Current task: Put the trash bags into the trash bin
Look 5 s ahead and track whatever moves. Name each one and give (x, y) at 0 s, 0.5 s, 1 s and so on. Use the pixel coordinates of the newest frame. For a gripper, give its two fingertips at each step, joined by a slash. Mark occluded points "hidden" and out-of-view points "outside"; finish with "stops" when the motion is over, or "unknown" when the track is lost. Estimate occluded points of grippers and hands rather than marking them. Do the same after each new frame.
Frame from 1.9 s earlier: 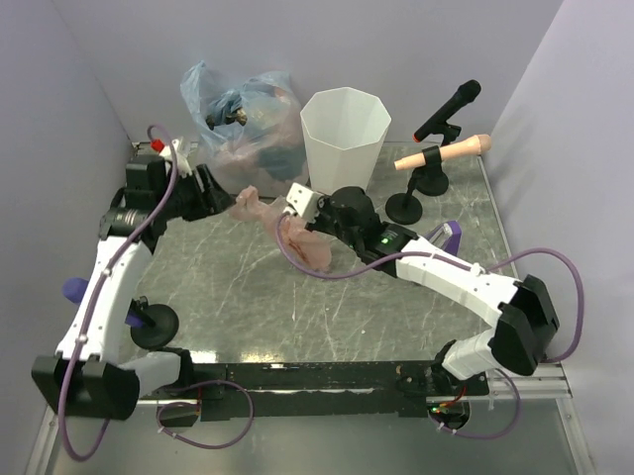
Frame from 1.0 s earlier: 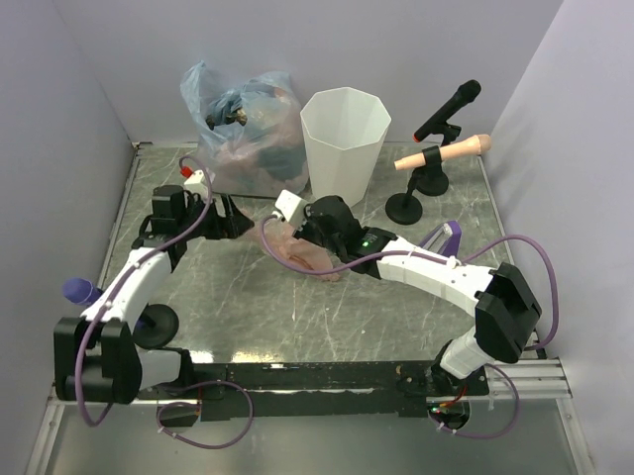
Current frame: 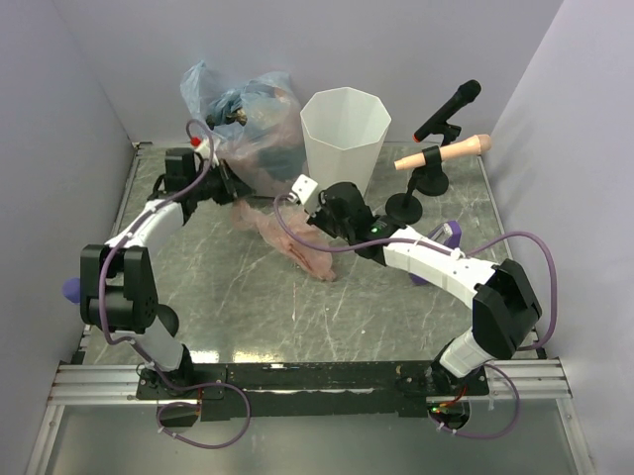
pink plastic bag: (291, 237) (295, 230) (303, 231) (286, 215) (264, 221) (245, 258) (241, 273) stops
robot's left gripper: (254, 192)/(255, 192) (239, 207)/(255, 202) (261, 197)/(262, 197) (253, 158)/(253, 158) (251, 231)/(251, 231) (253, 283)/(253, 283) (251, 304)/(251, 304) (247, 304)/(247, 304) stops
robot's right gripper: (324, 213)/(324, 213) (323, 202)/(323, 202) (322, 207)/(322, 207) (350, 236)/(356, 221) (336, 230)/(354, 219) (284, 233)/(306, 228) (229, 233)/(248, 222) (221, 252)/(235, 245) (226, 249)/(234, 236) (217, 271)/(222, 254) (200, 279)/(209, 259)

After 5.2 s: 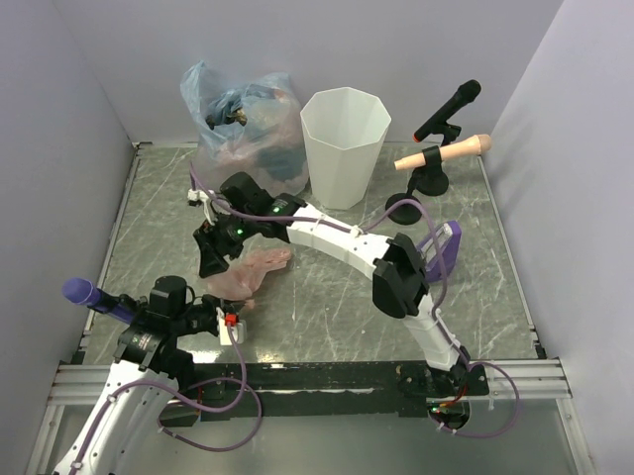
pink plastic bag: (245, 276) (249, 254) (291, 226) (294, 233) (297, 241) (276, 230) (258, 222) (249, 223) (238, 228) (232, 243) (227, 263)
robot's left gripper: (244, 304)/(244, 304) (237, 295)/(237, 295) (223, 264)/(223, 264) (214, 250)/(214, 250) (231, 231)/(231, 231) (217, 204)/(217, 204) (212, 198)/(212, 198) (234, 246)/(234, 246) (239, 260)/(239, 260) stops
robot's right gripper: (200, 276)/(210, 261) (254, 226)/(254, 226) (326, 175)/(326, 175) (373, 197)/(373, 197) (348, 234)/(348, 234) (340, 242)/(335, 221) (310, 214)/(327, 198) (278, 203)/(296, 201) (241, 203)/(259, 199) (216, 207)/(235, 195) (221, 239)/(227, 234)

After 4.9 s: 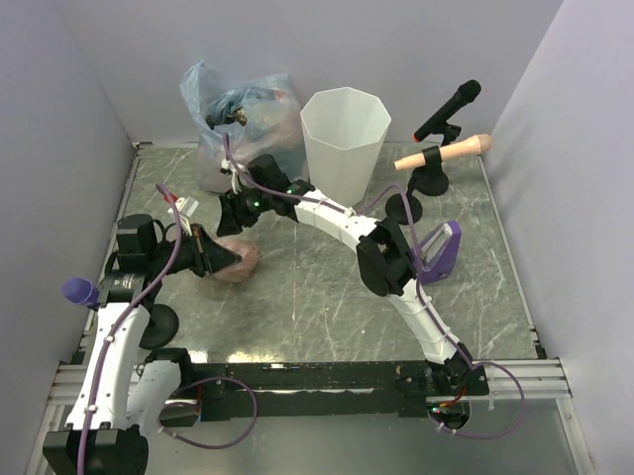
pink plastic bag: (232, 259) (216, 272) (208, 283) (233, 211) (306, 223) (293, 258) (285, 265) (294, 275) (294, 253) (283, 186) (292, 199)
robot's left gripper: (240, 257)/(240, 257) (237, 256)/(237, 256) (225, 247)/(225, 247) (235, 130)/(235, 130) (286, 285)/(286, 285) (234, 304)/(234, 304) (228, 304)/(228, 304) (228, 304)/(228, 304) (228, 306)/(228, 306) (225, 246)/(225, 246) (220, 222)/(220, 222)
robot's right gripper: (218, 235)/(227, 228) (238, 243)/(253, 232) (247, 271)/(251, 268) (306, 199)/(322, 195) (336, 190)/(353, 186) (290, 197)/(308, 187) (246, 234)/(264, 217) (272, 242)/(276, 236) (277, 205)/(277, 205) (297, 149)/(297, 149) (324, 197)/(324, 197)

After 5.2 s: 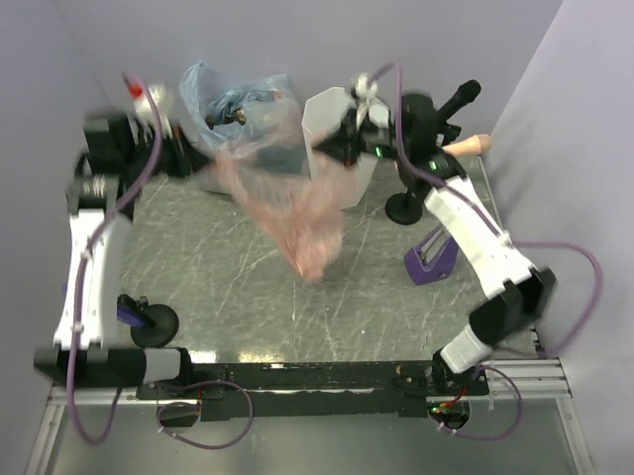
pink plastic bag: (296, 209) (312, 168) (314, 255) (222, 108) (233, 161) (276, 242) (246, 122) (274, 170) (284, 208) (261, 134) (259, 161)
robot's left gripper: (213, 158)/(213, 158) (202, 138)/(202, 138) (231, 266)/(231, 266) (140, 41)/(140, 41) (215, 231)/(215, 231) (208, 253)/(208, 253) outside (219, 293)/(219, 293) (214, 202)/(214, 202) outside (225, 294)/(225, 294)
robot's right gripper: (312, 145)/(312, 145) (289, 158)/(289, 158) (344, 269)/(344, 269) (281, 58)/(281, 58) (305, 230)/(305, 230) (326, 226)/(326, 226) (258, 40)/(258, 40) (341, 289)/(341, 289) (309, 165)/(309, 165) (302, 23)/(302, 23) (337, 300)/(337, 300)

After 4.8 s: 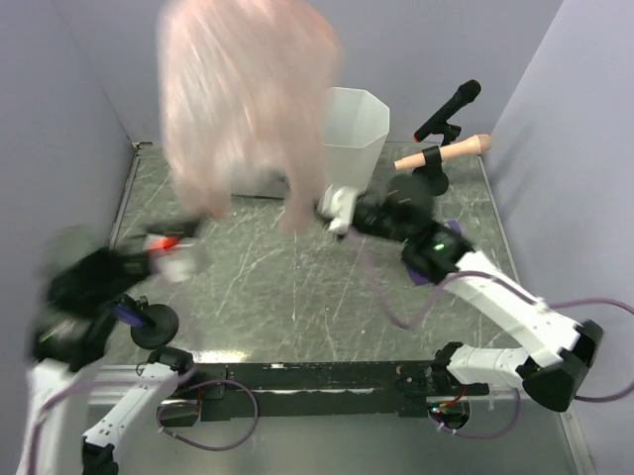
pink plastic bag: (245, 94) (279, 258) (246, 154) (205, 66) (280, 257) (255, 168) (223, 95) (317, 232) (294, 256) (281, 262) (247, 267)
robot's left gripper: (212, 214)/(212, 214) (220, 248)/(220, 248) (86, 5)/(86, 5) (201, 179)/(201, 179) (233, 274)/(233, 274) (160, 100)/(160, 100) (158, 135)/(158, 135) (238, 288)/(238, 288) (240, 259)/(240, 259) (226, 215)/(226, 215) (194, 200)/(194, 200)
robot's right gripper: (300, 206)/(300, 206) (317, 219)/(317, 219) (282, 26)/(282, 26) (291, 208)/(291, 208) (316, 252)/(316, 252) (287, 85)/(287, 85) (309, 166)/(309, 166) (331, 296)/(331, 296) (327, 271)/(327, 266) (321, 243)/(327, 203) (324, 168)/(339, 141)

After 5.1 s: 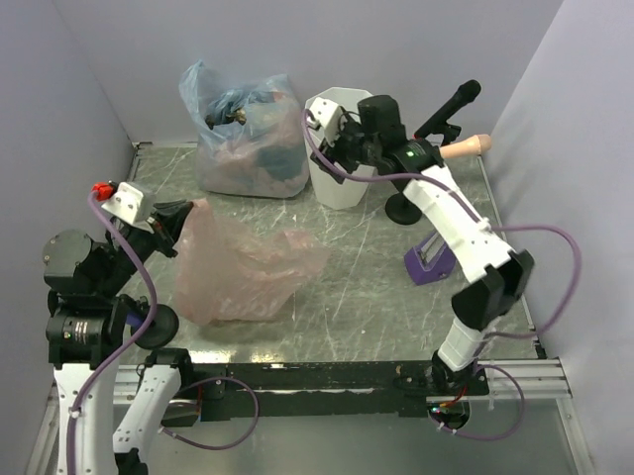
pink plastic bag: (243, 267) (242, 264) (240, 259) (236, 255) (229, 252) (218, 249) (201, 241) (197, 246) (207, 262) (217, 278) (218, 281)
white octagonal trash bin: (345, 145) (345, 145) (356, 148) (357, 148) (346, 161) (330, 185) (322, 203) (318, 212) stops
robot's left gripper: (191, 200)/(191, 200) (188, 200)/(188, 200) (187, 193)/(187, 193) (184, 188)/(184, 188) (178, 182)/(178, 182) (163, 177)/(163, 177) (151, 174)/(151, 174) (187, 215)/(187, 215) (194, 279)/(194, 279) (184, 298)/(184, 298) (174, 309)/(174, 309)
robot's right gripper: (321, 167)/(336, 141) (319, 158)/(330, 137) (326, 153)/(328, 148) (326, 159)/(326, 159) (325, 171)/(325, 171) (307, 198)/(307, 198) (303, 223)/(303, 223) (271, 189)/(280, 161) (217, 242)/(228, 215) (224, 224)/(237, 193) (238, 214)/(248, 185)

